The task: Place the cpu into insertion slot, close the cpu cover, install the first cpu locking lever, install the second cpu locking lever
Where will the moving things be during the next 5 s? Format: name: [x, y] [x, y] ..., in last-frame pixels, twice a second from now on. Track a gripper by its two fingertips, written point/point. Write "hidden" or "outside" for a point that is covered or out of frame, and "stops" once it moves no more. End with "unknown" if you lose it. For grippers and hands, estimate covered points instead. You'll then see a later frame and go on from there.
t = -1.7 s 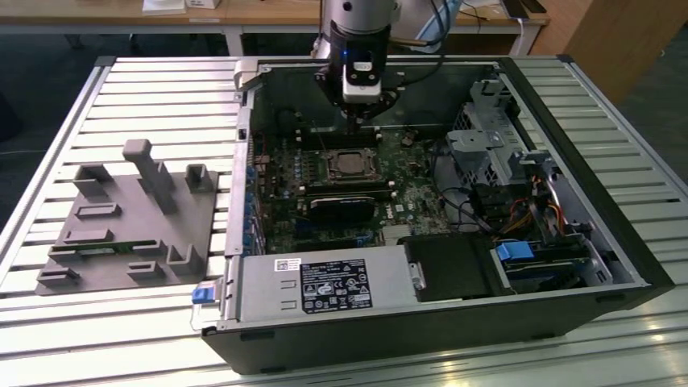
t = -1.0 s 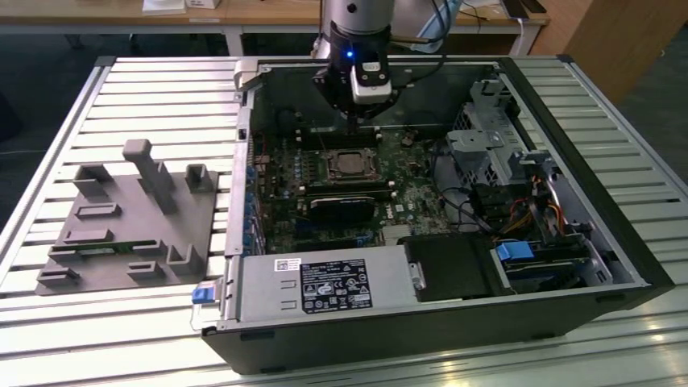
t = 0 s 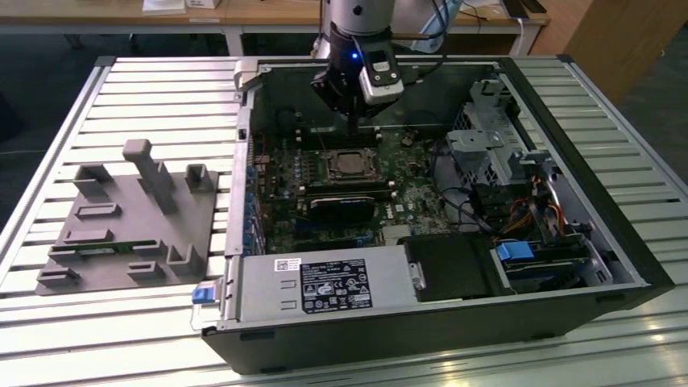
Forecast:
gripper: [352, 138]/[352, 138] [352, 139]/[352, 139] [352, 139]/[352, 139] [352, 139]/[351, 139] [351, 139]/[351, 139] [343, 139]/[343, 139] [332, 140]/[332, 140] [322, 141]/[321, 141] [314, 141]/[314, 141] [309, 142]/[309, 142] [308, 139]/[308, 139]

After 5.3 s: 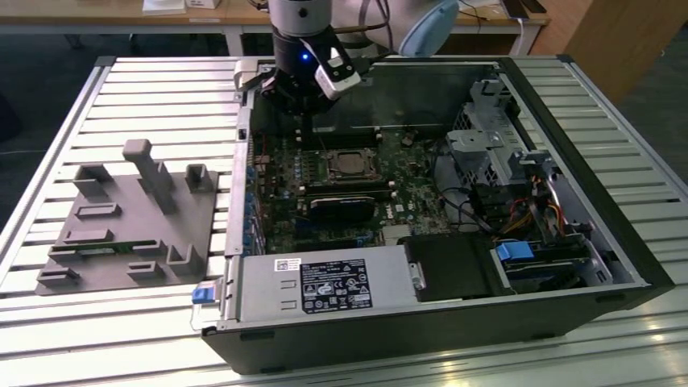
thin metal CPU locking lever: [321, 142] [321, 142] [323, 141] [325, 140] [330, 141] [336, 142] [342, 143] stops
gripper: [308, 137]/[308, 137] [309, 136]/[309, 136] [312, 135]/[312, 135] [318, 134]/[318, 134] [326, 134]/[326, 134] [334, 134]/[333, 134] [334, 132]/[334, 132] [334, 132]/[334, 132] [335, 133]/[335, 133] stops

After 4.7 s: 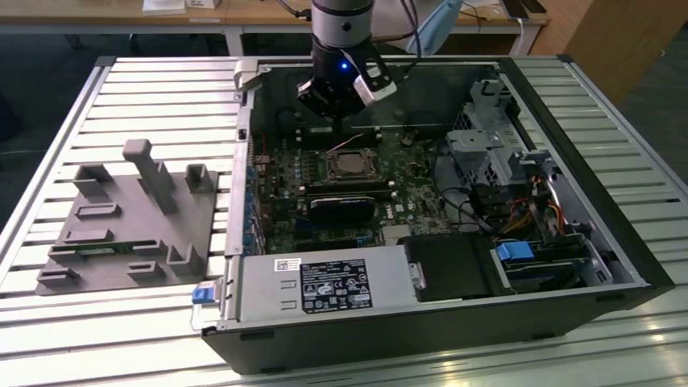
gripper: [337, 135]/[336, 136] [339, 138]/[339, 138] [343, 139]/[342, 139] [345, 140]/[345, 140] [348, 140]/[348, 140] [350, 141]/[349, 141] [351, 142]/[350, 142] stops

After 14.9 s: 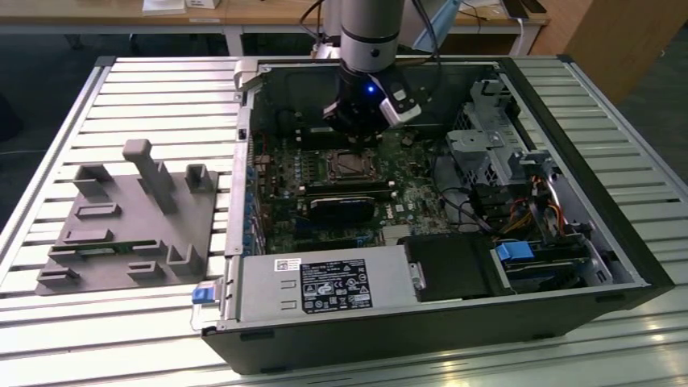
gripper: [358, 155]/[358, 155] [358, 152]/[358, 152] [359, 147]/[358, 147] [359, 150]/[359, 151] [361, 157]/[360, 157] [362, 163]/[362, 163] [363, 167]/[362, 167] [363, 171]/[363, 171] stops

